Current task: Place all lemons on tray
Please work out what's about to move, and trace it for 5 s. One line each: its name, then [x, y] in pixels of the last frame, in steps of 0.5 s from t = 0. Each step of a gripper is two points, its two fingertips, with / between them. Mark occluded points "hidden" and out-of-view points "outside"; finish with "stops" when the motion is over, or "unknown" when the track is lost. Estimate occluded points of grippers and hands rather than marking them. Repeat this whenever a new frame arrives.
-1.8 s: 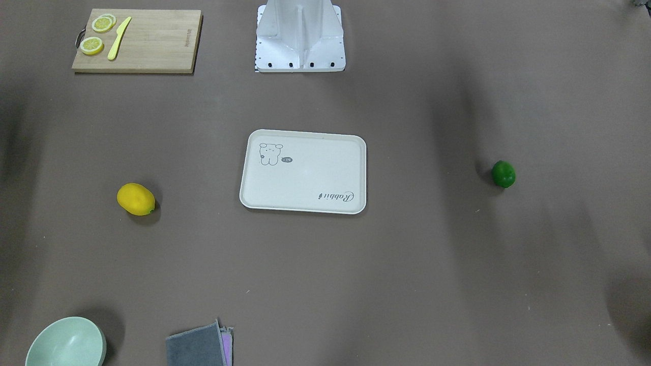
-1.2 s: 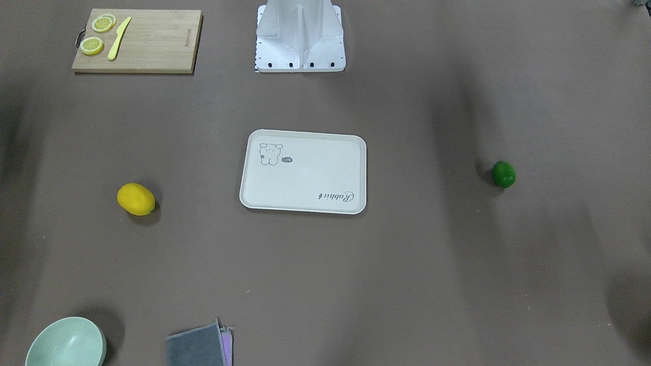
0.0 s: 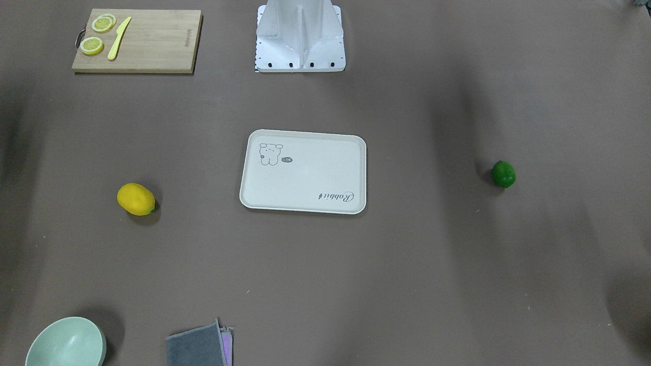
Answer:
green lemon: [503, 174] [503, 174] [503, 174] [503, 174] [503, 174] [503, 174] [503, 174] [503, 173] [500, 172] [464, 171] [425, 169]
robot's left gripper: outside outside outside [646, 142]/[608, 146] [562, 159]/[527, 158] [528, 167]/[495, 163] [520, 172]/[488, 169] [516, 177]/[486, 174] [504, 174]/[486, 173] [493, 175]/[475, 173] [438, 176]/[419, 173]
robot's right gripper: outside outside outside outside outside outside [34, 198]/outside [100, 199]/[57, 213] [132, 207]/[93, 225] [150, 198]/[115, 217] [158, 193]/[123, 212]

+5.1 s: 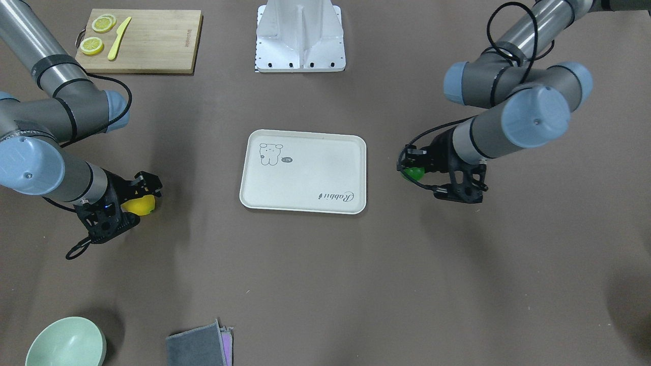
yellow lemon: [136, 199] [136, 199] [136, 199] [135, 201] [139, 202] [168, 199] [199, 193] [230, 180] [255, 168] [267, 165] [272, 167]
green lemon: [414, 169] [383, 167] [351, 165] [337, 167] stops
robot's left gripper: [418, 171]/[399, 168] [371, 156]/[353, 151] [347, 161]/[329, 155] [344, 173]/[326, 167] [348, 174]/[323, 165] [385, 182]/[351, 172] [495, 189]/[453, 178] [600, 169]/[552, 162] outside/[623, 137] outside outside
robot's right gripper: [157, 193]/[123, 212] [152, 192]/[119, 211] [153, 190]/[120, 208] [150, 190]/[118, 208] [148, 192]/[124, 207] [172, 190]/[149, 208] [211, 181]/[190, 203] [240, 166]/[224, 189] [263, 153]/[250, 177] [271, 149]/[258, 173] [275, 148]/[259, 176]

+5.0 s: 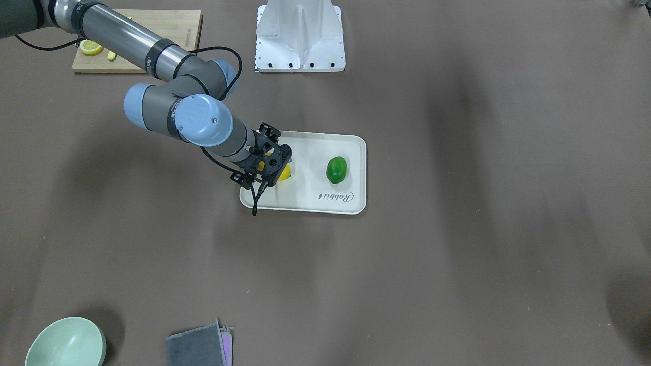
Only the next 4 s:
robot's right gripper: [275, 148]/[259, 176] [259, 161]/[238, 193] [207, 178]/[181, 210] [129, 197]/[94, 226] [49, 202]/[8, 223] outside outside outside outside

